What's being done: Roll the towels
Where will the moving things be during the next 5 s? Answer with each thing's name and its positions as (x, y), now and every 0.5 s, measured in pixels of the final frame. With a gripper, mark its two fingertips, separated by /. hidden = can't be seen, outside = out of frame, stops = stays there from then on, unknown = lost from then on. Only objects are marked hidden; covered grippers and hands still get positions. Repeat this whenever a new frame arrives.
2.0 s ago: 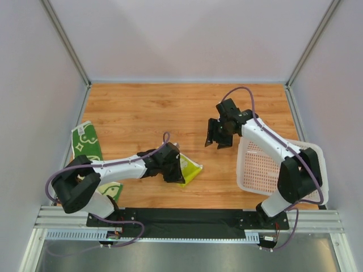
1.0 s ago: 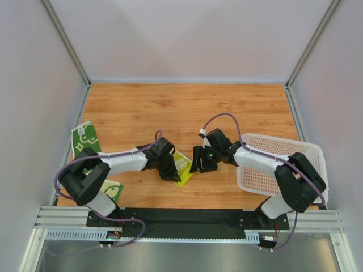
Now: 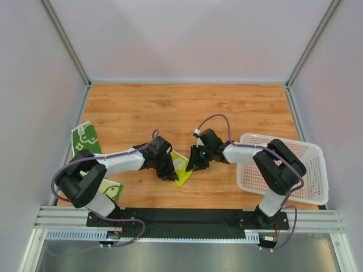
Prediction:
yellow-green patterned towel: (179, 168) (178, 167) (176, 166) (176, 166) (176, 166) (177, 168) (177, 171) (176, 173) (175, 175) stops
robot's left gripper: (176, 180)/(178, 179) (164, 183)/(166, 183) (185, 175)/(190, 178) (181, 178)/(190, 183) (184, 179)/(190, 182) (187, 181)/(188, 182) (183, 184)/(183, 185) (184, 184)/(184, 184) (181, 188)/(181, 188) stops
robot's right gripper: (187, 170)/(189, 170) (190, 169)/(192, 169) (190, 168)/(191, 168) (191, 170)/(193, 170) (193, 169)/(194, 169) (189, 168)/(193, 168) (197, 161)/(202, 161) (201, 156)/(207, 156) (192, 173)/(200, 174) (186, 174)/(195, 175) (187, 175)/(188, 176)

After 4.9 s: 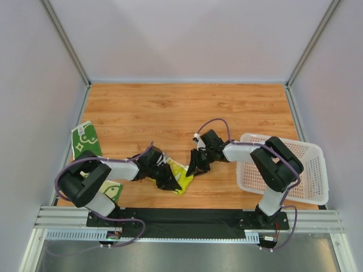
yellow-green patterned towel: (174, 176) (172, 176) (174, 176) (176, 176) (176, 176) (176, 176) (181, 181) (180, 180) (179, 179) (176, 179) (175, 179)
robot's left gripper: (180, 189)/(181, 189) (171, 179)/(176, 178) (176, 180)/(181, 182) (179, 185)/(186, 189) (177, 187)/(184, 192) (180, 189)/(180, 189) (186, 191)/(187, 191) (187, 188)/(187, 188) (185, 186)/(186, 186) (183, 185)/(183, 185) (182, 186)/(182, 186)
robot's right gripper: (186, 175)/(189, 176) (187, 175)/(188, 175) (186, 175)/(187, 175) (187, 176)/(188, 177) (187, 177)/(188, 177) (188, 177)/(194, 177) (202, 162)/(211, 162) (208, 156)/(217, 155) (198, 172)/(209, 173) (191, 178)/(202, 178) (185, 177)/(192, 178)

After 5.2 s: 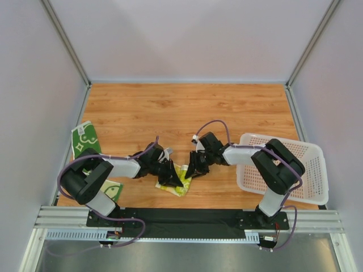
yellow-green patterned towel: (175, 179) (174, 178) (178, 178) (182, 177) (183, 177) (183, 177) (182, 180) (180, 181) (176, 180) stops
robot's left gripper: (182, 186)/(182, 186) (173, 182)/(177, 181) (176, 180)/(182, 182) (182, 187)/(189, 191) (185, 188)/(191, 192) (187, 189)/(189, 190) (186, 190)/(188, 191) (178, 190)/(180, 190) (175, 190)/(176, 189) stops
robot's right gripper: (185, 177)/(188, 178) (185, 175)/(187, 175) (188, 175)/(190, 175) (190, 176)/(191, 176) (191, 177)/(193, 177) (189, 177)/(196, 177) (197, 168)/(205, 169) (198, 165)/(206, 167) (183, 172)/(191, 174) (177, 177)/(184, 178) (179, 178)/(180, 178)

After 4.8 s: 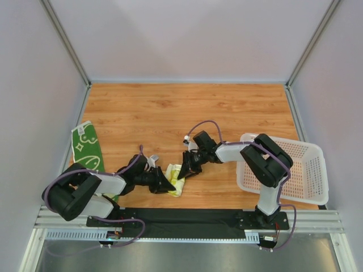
yellow-green patterned towel: (175, 180) (175, 180) (178, 180) (180, 181) (182, 181) (186, 181) (190, 182) (189, 179) stops
robot's left gripper: (174, 190)/(175, 189) (168, 182)/(174, 180) (174, 183)/(181, 185) (179, 189)/(186, 193) (179, 188)/(188, 193) (183, 190)/(184, 191) (191, 192)/(192, 192) (188, 188)/(189, 188) (189, 187)/(189, 186) (186, 189)/(186, 188) (186, 189)/(186, 188)
robot's right gripper: (178, 178)/(180, 179) (181, 178)/(182, 178) (185, 179)/(186, 179) (187, 179)/(188, 179) (188, 179)/(189, 180) (187, 179)/(197, 179) (201, 156)/(215, 159) (204, 159)/(218, 161) (194, 173)/(205, 174) (189, 176)/(201, 177) (182, 182)/(191, 182)

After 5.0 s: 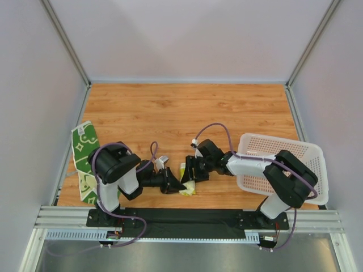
yellow-green patterned towel: (188, 179) (184, 175) (216, 154) (233, 162) (209, 153) (201, 161) (200, 163) (206, 163) (206, 163) (204, 163) (210, 164)
white perforated plastic basket: (282, 168) (282, 168) (280, 168) (270, 168) (234, 161) (228, 157) (226, 155) (227, 155) (228, 155) (226, 155) (232, 156)
robot's left gripper: (186, 189)/(186, 188) (181, 184)/(184, 183) (173, 173)/(177, 173) (168, 176)/(172, 176) (163, 174)/(166, 174) (165, 171)/(168, 171) (168, 170)/(172, 170) (175, 163)/(178, 163) (186, 154)/(189, 154) (190, 154)/(193, 154) (182, 146)/(186, 146)
robot's right gripper: (182, 182)/(190, 182) (182, 176)/(184, 176) (230, 154)/(231, 154) (247, 163)/(249, 163) (207, 154)/(208, 154) (199, 163)/(200, 163) (197, 165)/(204, 167) (206, 165)/(218, 166) (211, 162)/(224, 162) (216, 155)/(229, 155) (218, 155)/(232, 156)

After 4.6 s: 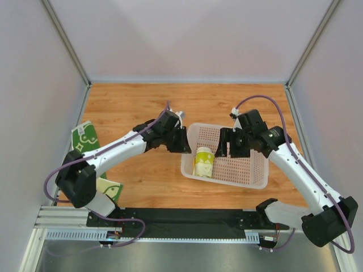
yellow-green patterned towel: (204, 163) (212, 165) (221, 166) (230, 168) (252, 174) (251, 174) (244, 172) (236, 171) (240, 172) (255, 176) (264, 178)
white perforated plastic basket: (225, 155) (235, 157) (245, 159) (254, 160) (277, 164) (277, 166) (270, 166) (263, 166) (267, 168) (283, 170) (294, 172)
robot's left gripper: (188, 152)/(191, 152) (180, 148)/(184, 148) (186, 154)/(190, 154) (213, 161)/(217, 161) (241, 169)/(245, 169) (224, 163)/(230, 163) (207, 156)/(215, 155) (197, 156)/(205, 155) (162, 148)/(171, 146) (119, 166)/(128, 159) (103, 178)/(112, 166)
robot's right gripper: (216, 155)/(230, 156) (219, 155)/(233, 155) (220, 155)/(235, 155) (221, 154)/(236, 154) (226, 152)/(242, 152) (226, 147)/(243, 147) (220, 150)/(237, 149) (210, 146)/(226, 146) (198, 159)/(208, 159) (212, 172)/(225, 172) (220, 166)/(234, 168)

